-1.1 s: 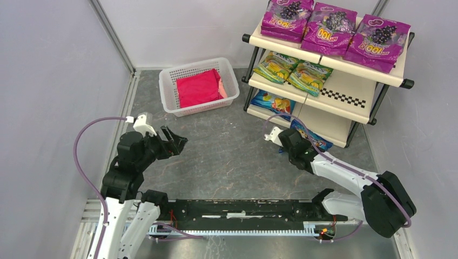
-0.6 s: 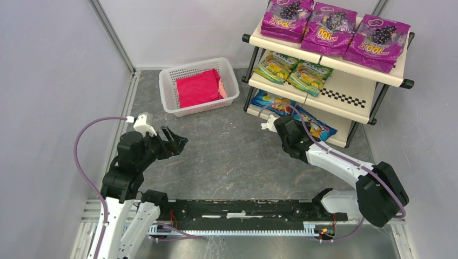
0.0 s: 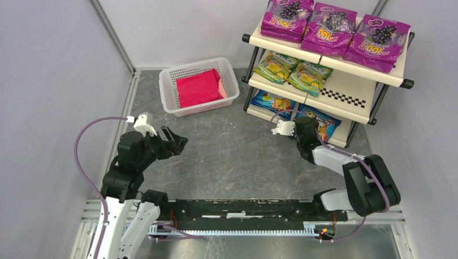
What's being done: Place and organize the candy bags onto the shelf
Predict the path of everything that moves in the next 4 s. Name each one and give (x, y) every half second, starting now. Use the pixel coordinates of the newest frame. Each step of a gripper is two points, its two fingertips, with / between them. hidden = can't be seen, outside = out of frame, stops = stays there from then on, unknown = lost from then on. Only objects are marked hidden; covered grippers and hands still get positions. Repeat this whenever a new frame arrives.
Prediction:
robot's left gripper: (171, 142)/(187, 139) (172, 142)/(188, 139) (173, 142)/(188, 139) (174, 143)/(189, 139) (174, 143)/(189, 139) (174, 143)/(189, 139) (174, 143)/(189, 139) (174, 143)/(189, 139) (155, 115)/(173, 114)
robot's right gripper: (310, 128)/(312, 120) (302, 138)/(308, 121) (317, 133)/(319, 129) (318, 124)/(320, 118) (312, 131)/(319, 119) (313, 123)/(314, 121) (313, 123)/(316, 118) (289, 138)/(300, 122) (306, 97)/(336, 83)

